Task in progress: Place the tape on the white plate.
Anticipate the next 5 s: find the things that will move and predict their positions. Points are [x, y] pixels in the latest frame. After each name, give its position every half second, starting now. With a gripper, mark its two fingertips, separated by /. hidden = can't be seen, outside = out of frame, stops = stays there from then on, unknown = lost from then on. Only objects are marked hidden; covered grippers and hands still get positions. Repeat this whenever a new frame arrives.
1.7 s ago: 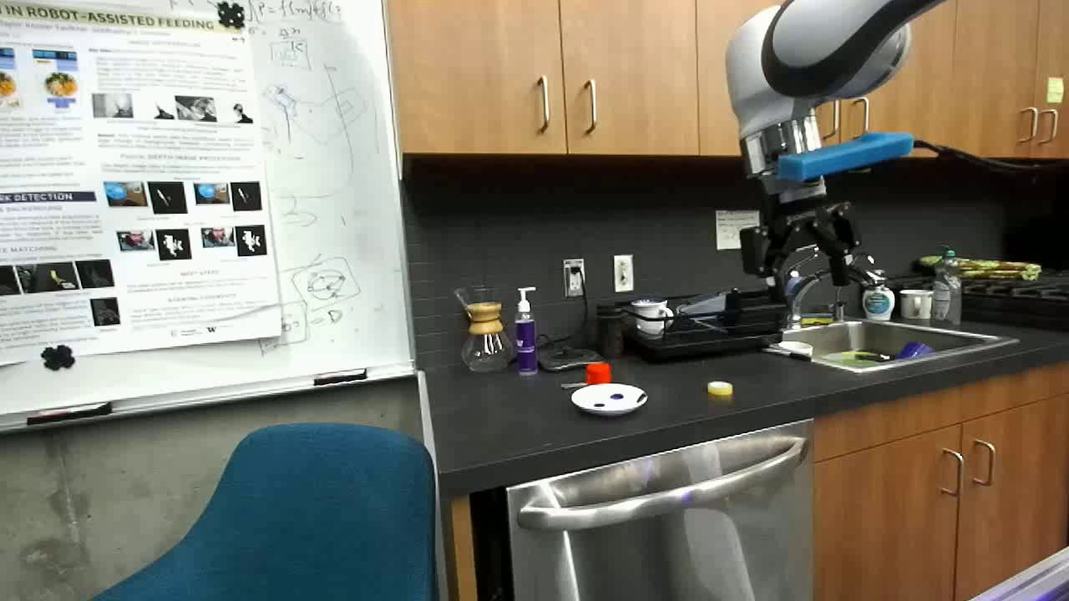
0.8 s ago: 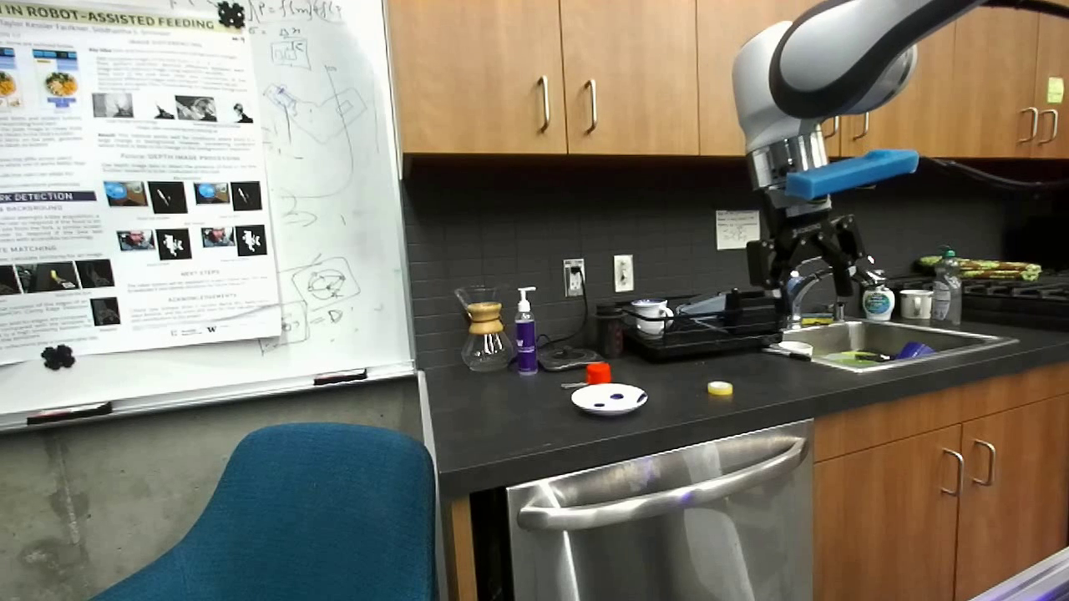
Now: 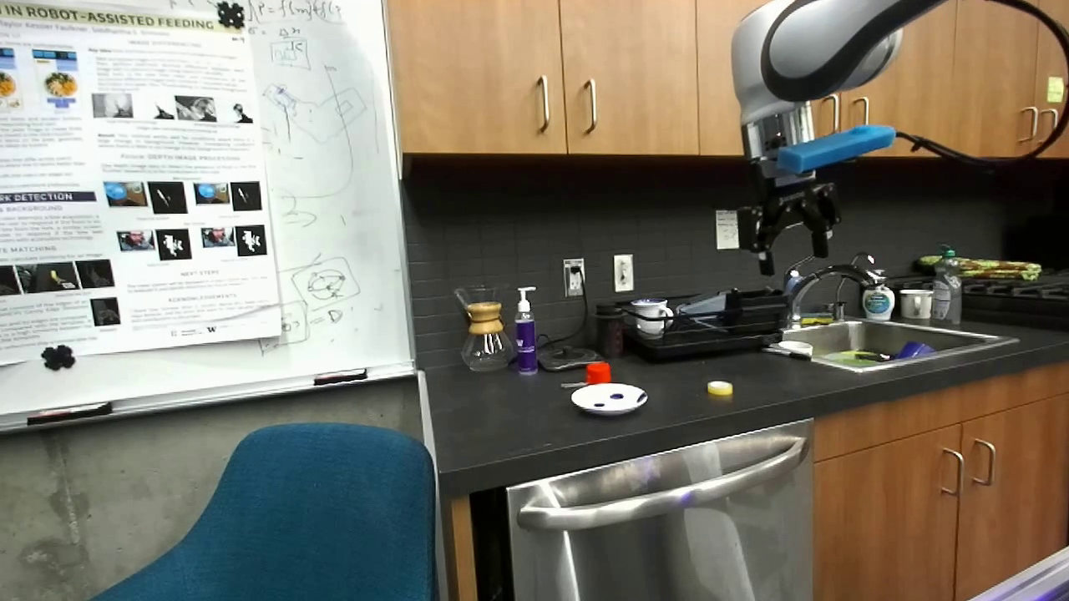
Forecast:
gripper: [817, 261]/[768, 278] [795, 239]/[750, 255] [773, 262]/[735, 278] [750, 290]/[717, 306] [737, 306]/[705, 320] [724, 314]/[693, 329] [723, 326]/[688, 338] [723, 333]/[682, 337] [727, 336]/[684, 338] [724, 344]/[677, 341] [741, 353]/[694, 352]

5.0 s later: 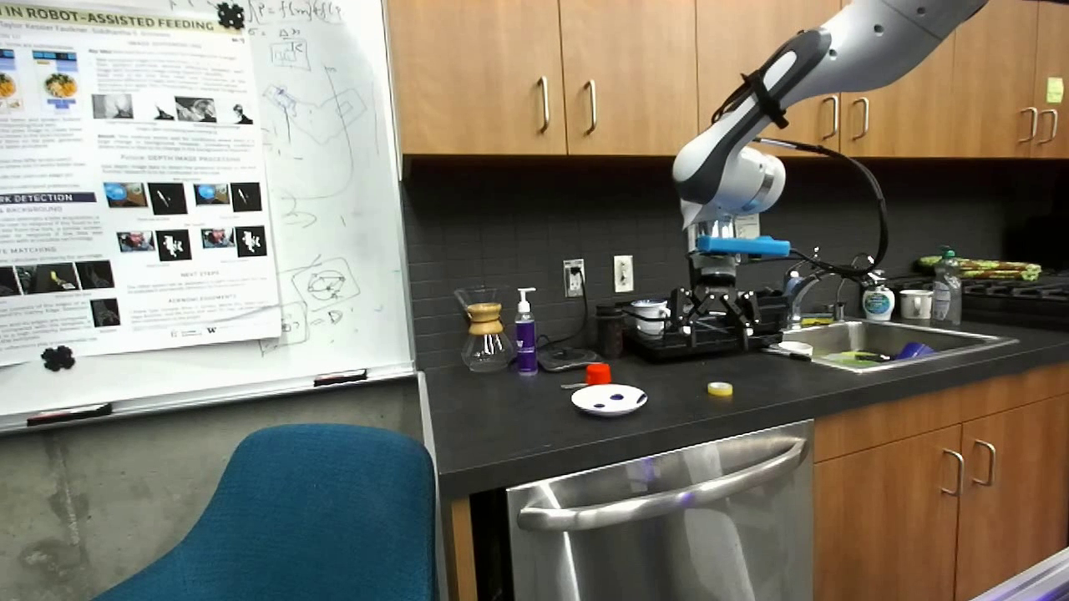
gripper: [741, 353]/[694, 352] [776, 337]/[735, 347] [801, 322]/[763, 340] [780, 315]/[742, 331] [745, 316]/[709, 330] [727, 346]/[691, 356] [723, 353]/[687, 362] [727, 361]/[690, 369] [732, 385]/[691, 390] [760, 399]/[718, 406] [768, 376]/[726, 388]

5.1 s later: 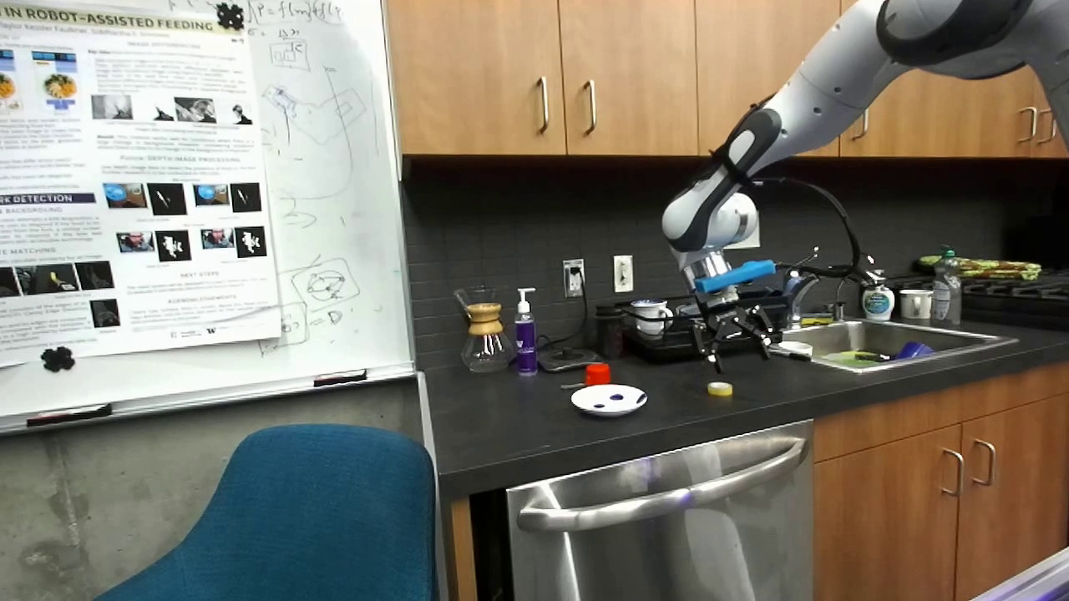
gripper: [766, 362]/[724, 375] [755, 339]/[714, 354] [747, 348]/[707, 362] [738, 361]/[699, 374] [734, 366]/[695, 379] [739, 365]/[699, 377] [741, 363]/[702, 376] [744, 354]/[705, 366] [741, 357]/[702, 369] [738, 380]/[697, 392] [741, 384]/[699, 396]

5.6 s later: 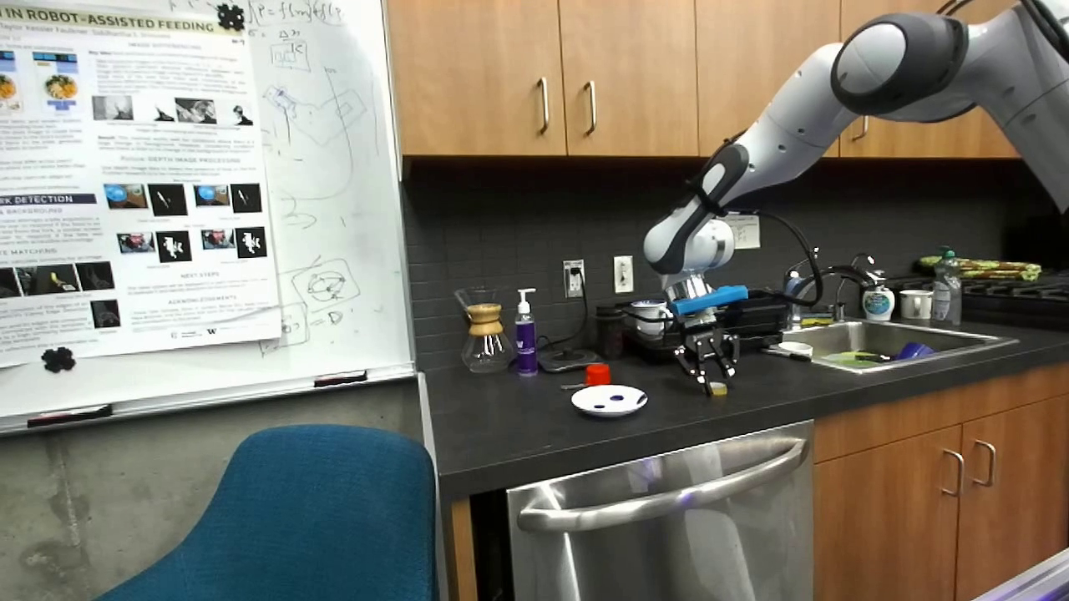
yellow tape roll: [717, 389] [715, 387] [715, 387] [715, 387] [715, 387] [715, 387] [715, 387] [716, 387] [720, 385] [718, 375] [717, 366]
gripper: [730, 390]/[711, 394] [728, 392]/[726, 393] [740, 387]/[718, 393] [749, 374]/[709, 386] [751, 362]/[711, 375] [743, 363]/[704, 375] [740, 374]/[702, 387] [732, 380]/[707, 388] [732, 381]/[711, 388] [732, 380]/[712, 387] [729, 362]/[709, 369]

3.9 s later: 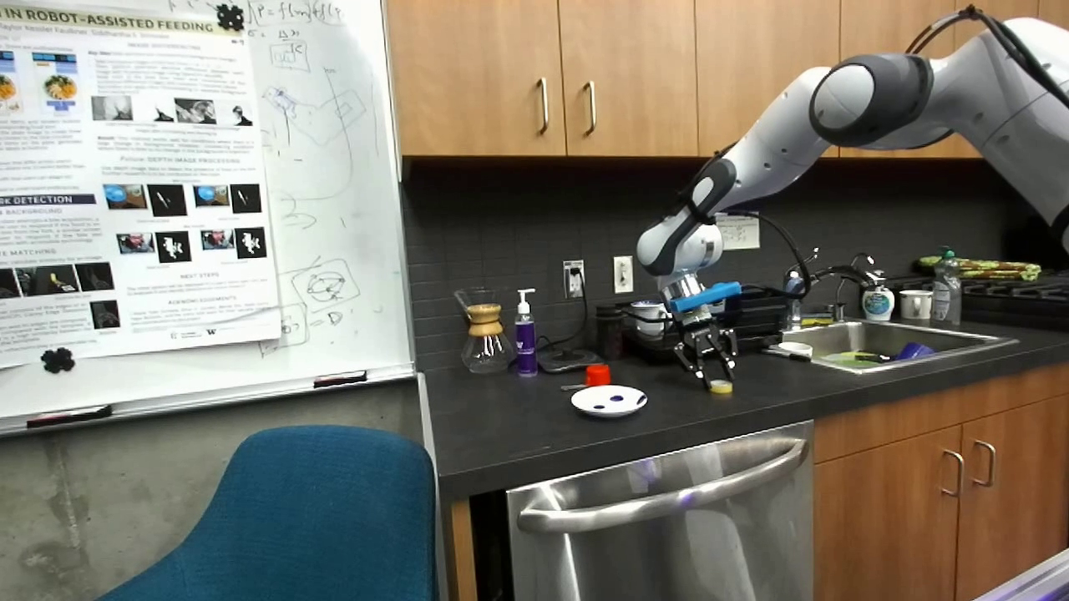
yellow tape roll: [720, 387] [719, 378] [717, 369] [713, 358] [702, 346] [685, 331] [660, 324] [642, 327] [620, 336] [600, 348] [600, 362]
gripper: [731, 381]/[711, 387] [732, 381]/[712, 388] [729, 368]/[709, 375] [723, 353]/[703, 361] [711, 340]/[692, 350] [695, 325]/[677, 335] [668, 312]/[651, 323] [654, 316]/[637, 327] [629, 327]/[611, 338] [607, 341]/[588, 352] [612, 361]/[592, 371]

